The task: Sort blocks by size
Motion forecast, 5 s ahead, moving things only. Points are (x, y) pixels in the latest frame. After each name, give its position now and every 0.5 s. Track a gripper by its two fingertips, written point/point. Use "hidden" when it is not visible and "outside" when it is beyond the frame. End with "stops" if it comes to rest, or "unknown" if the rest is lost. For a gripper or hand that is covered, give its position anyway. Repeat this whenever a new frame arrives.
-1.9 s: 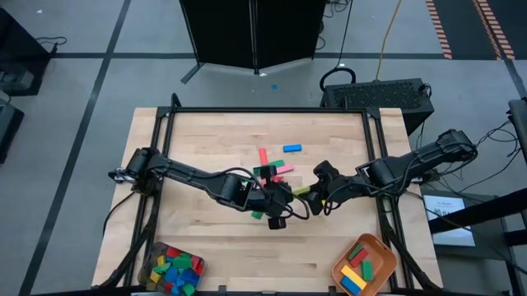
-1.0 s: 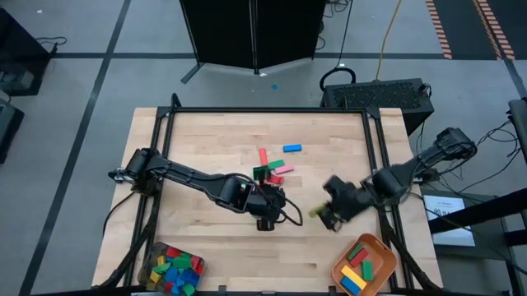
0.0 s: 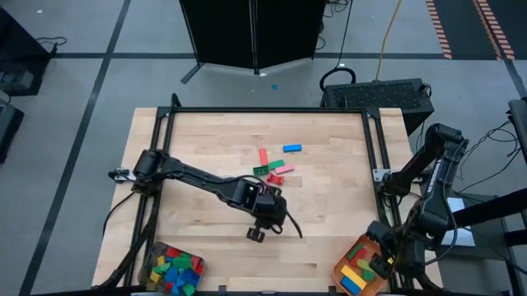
robot's left gripper: (276, 217)/(275, 223) (279, 203)/(275, 213) (275, 204)/(271, 216) (272, 206)/(271, 210) (223, 234)/(222, 238) (164, 249)/(165, 253) (151, 260)/(151, 270) (205, 217)/(211, 225) (261, 208)/(260, 219) stops
robot's right gripper: (374, 268)/(382, 257) (373, 270)/(381, 256) (370, 268)/(378, 254) (370, 262)/(379, 249) (366, 257)/(375, 244) (365, 255)/(374, 241) (363, 254)/(371, 240) (360, 252)/(369, 239) (358, 250)/(366, 236) stops

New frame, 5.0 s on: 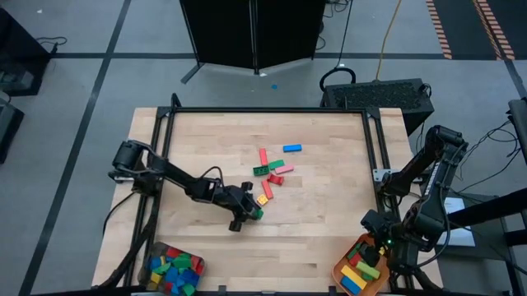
small green brick: (258, 214) (256, 217) (257, 221) (198, 260) (188, 262) stops
small yellow brick: (262, 200) (262, 200) (262, 200) (262, 200) (262, 200) (262, 200) (262, 200) hidden (263, 201) (261, 201) (231, 227)
robot's left gripper: (261, 210)/(258, 219) (261, 212)/(258, 221) (261, 222)/(261, 225) (201, 261)/(200, 264) (178, 262)/(176, 272) (214, 235)/(217, 245) (252, 179)/(258, 192) (264, 186)/(271, 199) (260, 194)/(268, 205) (261, 196)/(264, 201) (245, 220)/(247, 227)

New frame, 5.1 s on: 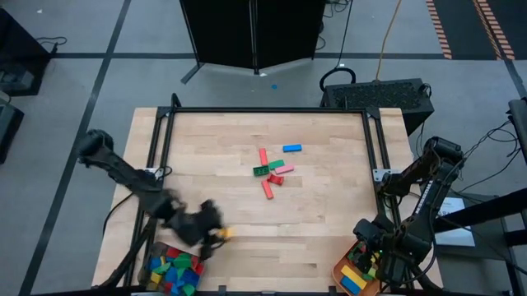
small yellow brick: (224, 234) (160, 262) (159, 273) (159, 281) (160, 282) (160, 282) (160, 282) (160, 282) (160, 282) hidden (160, 282)
dark green brick: (261, 171) (261, 171) (261, 171) (261, 171) (261, 173) (261, 175) (261, 178) (230, 216) (186, 261) (165, 271) (172, 279)
coral long block: (267, 189) (267, 189) (267, 189) (267, 189) (269, 192) (273, 197) (276, 202) stops
robot's left gripper: (231, 230)/(231, 238) (162, 261)/(161, 269) (160, 256)/(161, 275) (218, 187)/(228, 202) (253, 156)/(258, 171) (258, 167)/(262, 180) (261, 170)/(263, 175) (237, 214)/(237, 221) (182, 270)/(181, 277) (155, 281)/outside (185, 264)/(187, 276)
robot's right gripper: (351, 249)/(360, 235) (351, 249)/(360, 235) (350, 251)/(360, 237) (348, 249)/(357, 235) (348, 249)/(357, 235) (348, 250)/(357, 235) (348, 249)/(358, 235) (348, 247)/(357, 233) (340, 241)/(349, 227) (313, 209)/(322, 194) (302, 206)/(309, 191)

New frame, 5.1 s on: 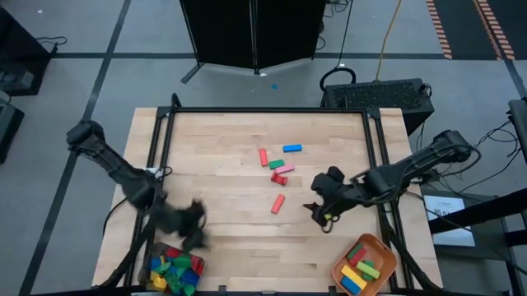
red brick: (279, 179) (279, 179) (279, 179) (282, 180) (288, 182) (299, 189) (307, 216) (308, 221) (309, 221) (319, 228) hidden
robot's left gripper: (206, 243)/(208, 254) (249, 157)/(259, 168) (268, 167)/(280, 176) (270, 169)/(279, 175) (279, 178)/(281, 178) (296, 189)/(297, 190) (305, 217)/(305, 218) (306, 215)/(306, 216) (307, 215)/(307, 216) (308, 212)/(308, 216) (301, 216)/(300, 225)
robot's right gripper: (304, 205)/(311, 190) (317, 204)/(324, 190) (317, 210)/(324, 195) (319, 214)/(326, 200) (319, 217)/(326, 202) (336, 228)/(340, 212) (333, 233)/(330, 210) (315, 238)/(311, 218) (304, 227)/(304, 220) (308, 229)/(308, 227) (349, 257)/(349, 255)

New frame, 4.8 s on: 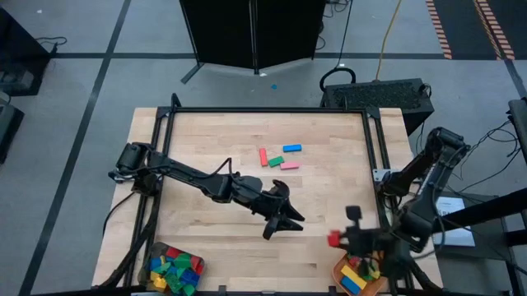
red brick: (334, 238) hidden hidden hidden (358, 265) (359, 265) (360, 267) (362, 268) stops
coral long block: hidden hidden (279, 205) (279, 205) (280, 205) (282, 204) (288, 209) (299, 213) (308, 215) (310, 217) hidden
robot's left gripper: (305, 220)/(303, 228) (281, 201)/(285, 209) (276, 196)/(281, 205) (273, 193)/(280, 200) (274, 201)/(281, 207) (276, 207)/(279, 210) (283, 212)/(285, 215) (296, 212)/(298, 217) (307, 214)/(308, 219) (311, 213)/(312, 218) (311, 217)/(311, 217)
robot's right gripper: (328, 241)/(327, 239) (368, 270)/(367, 268) (369, 273)/(368, 259) (365, 271)/(365, 256) (362, 269)/(363, 255) (360, 266)/(361, 252) (342, 245)/(345, 231) (329, 217)/(336, 207) (335, 214)/(339, 208) (316, 225)/(320, 217) (318, 222)/(323, 213)

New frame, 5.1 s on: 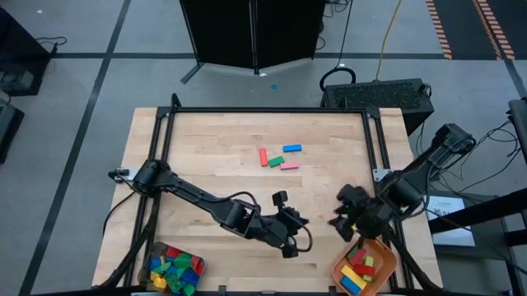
coral long block: hidden (343, 178) (341, 176) (341, 176) (341, 176) (341, 176) (339, 181) (336, 200) (356, 263) (352, 269) (349, 271)
robot's left gripper: (310, 219)/(310, 219) (316, 197)/(316, 201) (332, 165)/(336, 173) (342, 172)/(346, 180) (337, 173)/(341, 181) (333, 178)/(337, 184) (333, 184)/(335, 187) (331, 196)/(332, 201) (350, 257)/(348, 263) (348, 271)/(346, 276) (349, 260)/(344, 276)
robot's right gripper: (327, 223)/(332, 213) (356, 195)/(367, 189) (361, 205)/(372, 200) (358, 206)/(368, 201) (354, 207)/(364, 201) (352, 207)/(360, 202) (356, 212)/(364, 205) (368, 222)/(372, 211) stops

